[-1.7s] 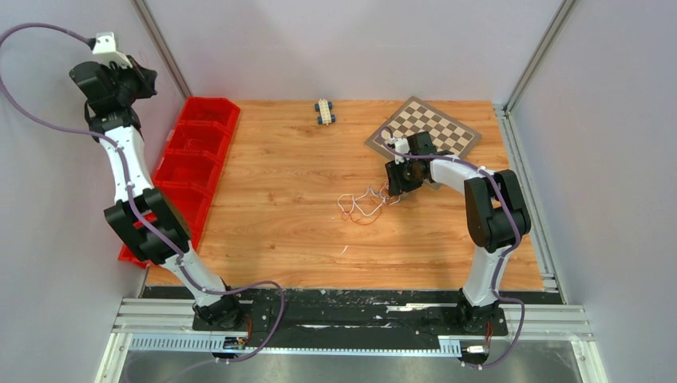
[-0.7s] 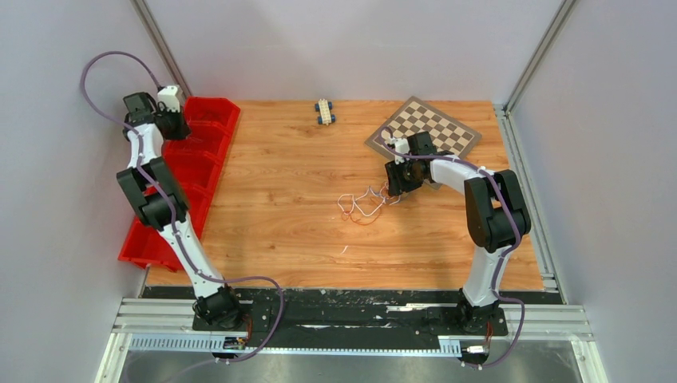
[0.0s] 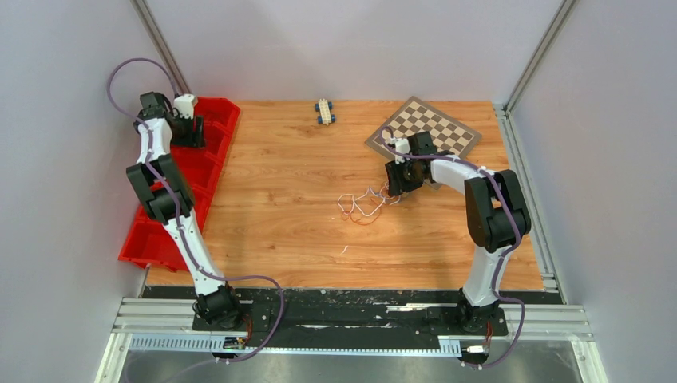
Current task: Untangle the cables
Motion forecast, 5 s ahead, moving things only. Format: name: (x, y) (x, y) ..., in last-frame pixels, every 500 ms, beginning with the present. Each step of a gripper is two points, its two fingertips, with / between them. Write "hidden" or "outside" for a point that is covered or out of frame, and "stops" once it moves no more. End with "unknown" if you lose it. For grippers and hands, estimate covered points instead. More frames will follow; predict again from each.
white cable: (363, 202) (359, 207) (359, 210) (360, 211) (360, 210) (355, 199) (324, 141) (287, 94) (216, 83) (217, 85) (191, 113)
thin purple cable: (372, 199) (368, 204) (367, 207) (368, 207) (368, 207) (365, 203) (353, 183) (341, 159) (273, 179) (233, 195) (233, 195)
orange cable: (369, 206) (362, 210) (360, 212) (362, 212) (363, 212) (364, 208) (363, 181) (369, 167) (386, 177) (396, 183) (396, 183)
robot's left gripper: (191, 143)/(206, 145) (201, 108)/(223, 119) (335, 186)/(339, 202) (349, 214)/(350, 220) (349, 223)/(350, 233) (344, 210)/(344, 210) (300, 114)/(300, 114) (240, 30)/(240, 30) outside (168, 8)/(168, 8) (168, 51)/(168, 51)
robot's right gripper: (390, 195)/(399, 191) (386, 201)/(387, 200) (375, 200)/(375, 200) (375, 206)/(376, 206) (375, 208)/(376, 207) (384, 204)/(385, 204) (392, 202)/(395, 200) (402, 195)/(402, 195) (427, 193)/(428, 192) (424, 196)/(424, 196) (421, 199)/(422, 199)

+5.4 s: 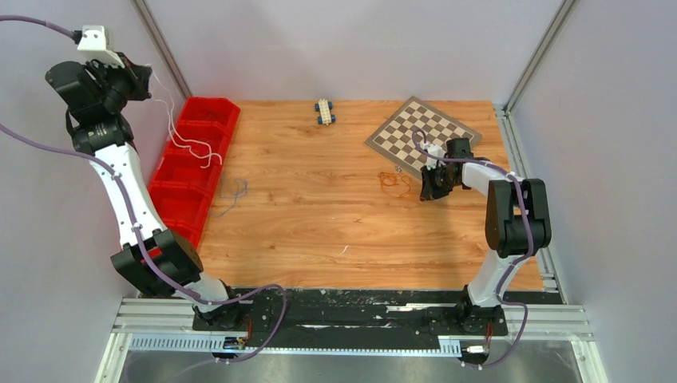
white cable: (184, 134) (181, 144) (183, 156) (187, 165) (191, 167) (188, 169) (183, 172) (183, 175) (183, 176) hidden (183, 176)
robot's left gripper: (149, 67)/(149, 67) (155, 89)/(155, 89) (158, 114)/(158, 114) (187, 154)/(187, 154) (187, 176)/(187, 176) (172, 167)/(172, 167) (170, 172)/(170, 172) (186, 163)/(186, 163) (191, 160)/(211, 166) (220, 188)/(241, 195) (239, 198)/(239, 198)

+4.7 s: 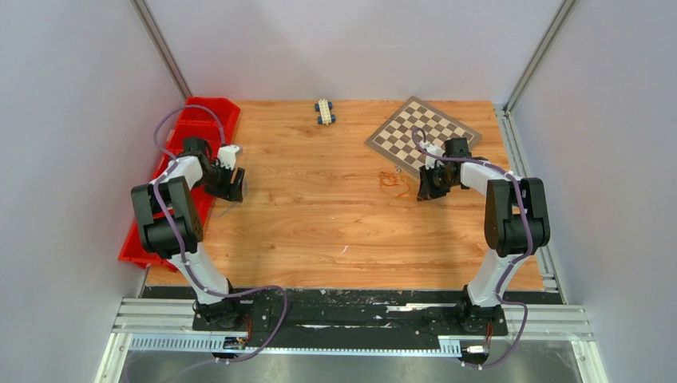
thin purple cable: (233, 195) (223, 191) (179, 183) (161, 216) (150, 197) (158, 207) (166, 208) (172, 208) stops
orange cable: (396, 183) (394, 183) (393, 182) (392, 183) (391, 182) (390, 180) (372, 177) (351, 180) (328, 197) (333, 182) (313, 176)
robot's left gripper: (227, 195)/(243, 200) (237, 179)/(237, 179) (185, 170)/(185, 170) (167, 201)/(167, 201) (153, 174)/(153, 174) (166, 188)/(166, 188) (152, 173)/(176, 172) (253, 149)/(272, 167) (328, 167)/(336, 193) (346, 169)/(352, 188) (328, 155)/(328, 155)
robot's right gripper: (417, 199)/(418, 199) (413, 200)/(414, 200) (406, 203)/(407, 202) (405, 205)/(405, 204) (405, 200)/(405, 200) (403, 193)/(403, 192) (397, 177)/(397, 177) (368, 164)/(368, 164) (344, 159)/(344, 158) (336, 141)/(336, 141) (351, 142)/(351, 141)

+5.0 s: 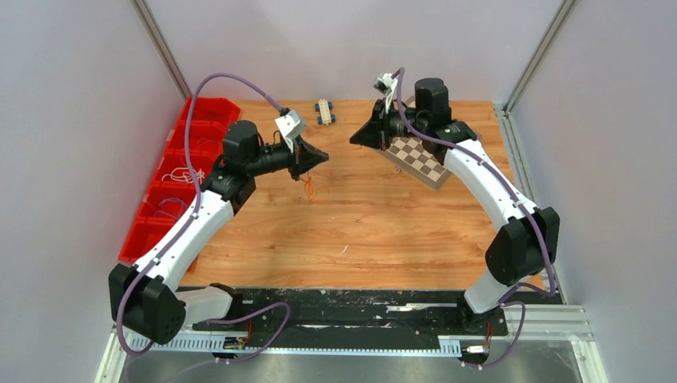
orange cable: (314, 177) (300, 167) (220, 207) (181, 237) (176, 236) hidden hidden hidden hidden hidden (151, 245)
robot's left gripper: (328, 156)/(328, 156) (306, 143)/(306, 143) (219, 180)/(219, 180) (171, 232)/(171, 232) (141, 237)/(141, 237) (143, 223)/(143, 223) (155, 221)/(155, 221) (155, 217)/(157, 228) (150, 199)/(157, 226) (193, 134)/(216, 155) (281, 159)/(304, 167)
robot's right gripper: (352, 139)/(352, 138) (330, 167)/(335, 155) (361, 162)/(372, 150) (360, 171)/(371, 158) (363, 173)/(374, 160) (364, 175)/(374, 162) (365, 175)/(376, 163) (365, 175)/(376, 163) (365, 175)/(376, 163) (376, 160)/(393, 147) (411, 177)/(434, 169)

